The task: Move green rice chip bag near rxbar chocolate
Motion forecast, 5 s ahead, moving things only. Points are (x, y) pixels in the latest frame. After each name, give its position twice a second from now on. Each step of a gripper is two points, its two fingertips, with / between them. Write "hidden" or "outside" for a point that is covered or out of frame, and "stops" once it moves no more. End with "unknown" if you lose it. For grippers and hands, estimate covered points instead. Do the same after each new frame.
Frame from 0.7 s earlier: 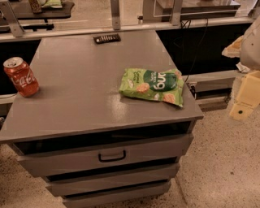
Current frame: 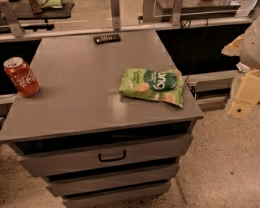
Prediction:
green rice chip bag: (152, 86) (152, 86) (152, 86) (152, 86) (152, 86) (151, 84) (156, 77) (161, 68) (161, 61) (161, 53) (160, 44)
robot gripper: (230, 119)/(222, 52) (204, 111)/(201, 53) (184, 106)/(183, 53) (170, 102)/(171, 54) (162, 97)/(163, 62) (156, 91)/(156, 71) (161, 78)/(161, 68) (166, 67)/(167, 60) (166, 60)/(166, 54) (165, 53)/(165, 47) (163, 44)/(163, 39)

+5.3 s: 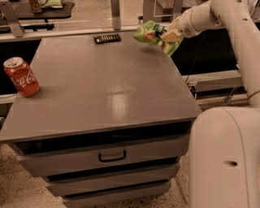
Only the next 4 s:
green rice chip bag: (159, 37) (154, 30) (149, 31) (145, 34) (143, 37) (141, 40) stops
robot gripper: (161, 38)/(162, 33) (156, 30)/(157, 26) (151, 31)/(152, 27) (145, 35)/(147, 29) (140, 40)/(143, 29) (134, 45)/(139, 29) (138, 44)/(144, 23) (149, 39)/(153, 15) (159, 35)/(163, 6)

